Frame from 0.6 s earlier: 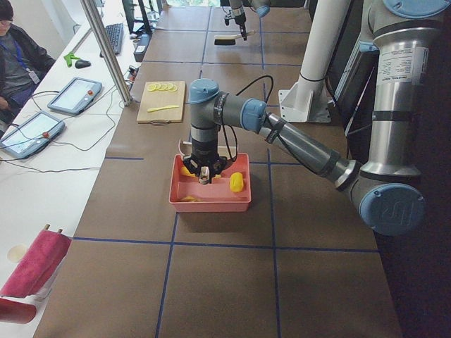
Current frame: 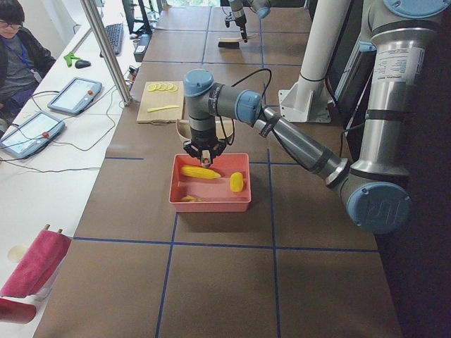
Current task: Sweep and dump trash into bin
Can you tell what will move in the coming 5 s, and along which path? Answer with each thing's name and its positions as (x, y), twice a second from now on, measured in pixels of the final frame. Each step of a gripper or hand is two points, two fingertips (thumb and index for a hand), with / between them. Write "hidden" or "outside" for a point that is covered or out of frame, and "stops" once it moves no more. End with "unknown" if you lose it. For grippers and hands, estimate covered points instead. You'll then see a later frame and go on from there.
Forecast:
beige dustpan: (205, 135) (208, 129) (210, 122) (213, 116) (219, 115) (225, 116) (230, 118) stops
hand on the left: (2, 105)/(2, 108) (6, 100)/(6, 105) (9, 95)/(10, 101) (13, 91)/(14, 97) (14, 89)/(15, 94) (13, 89)/(14, 94) (10, 92)/(11, 96) (7, 93)/(8, 97) (4, 95)/(5, 99) (1, 96)/(2, 100) (9, 95)/(8, 100)
robot's left gripper: (203, 163)/(211, 163) (204, 148)/(212, 146) (212, 140)/(219, 138) (219, 134)/(225, 134) (219, 136)/(225, 136) (227, 137)/(233, 137) (230, 136)/(236, 136) (229, 135)/(235, 135) (223, 135)/(236, 135) (221, 132)/(238, 132) (230, 122)/(248, 121)
robot's right gripper: (247, 43)/(247, 38) (246, 42)/(245, 35) (238, 32)/(238, 25) (231, 19)/(232, 13) (231, 14)/(231, 7) stops

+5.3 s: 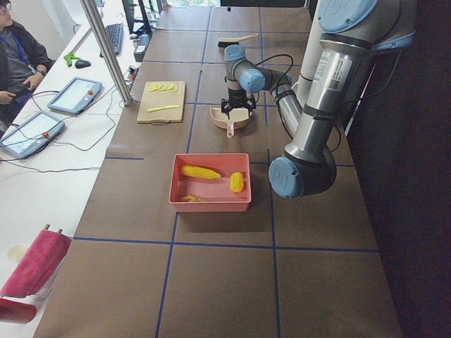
hand on the left: (14, 94)/(12, 101) (26, 90)/(26, 92) (37, 85)/(40, 84) outside outside outside outside outside outside outside outside
hand on the right: (24, 82)/(29, 89) (36, 75)/(40, 80) (48, 67)/(50, 71) outside outside outside outside outside outside outside outside
robot's left gripper: (227, 118)/(246, 115) (215, 130)/(233, 122) (194, 152)/(209, 139) (167, 183)/(180, 165) (182, 235)/(191, 211) (198, 257)/(205, 231) (199, 252)/(203, 226) (200, 243)/(203, 217) (201, 247)/(204, 221) (203, 252)/(206, 227) (206, 256)/(210, 230)

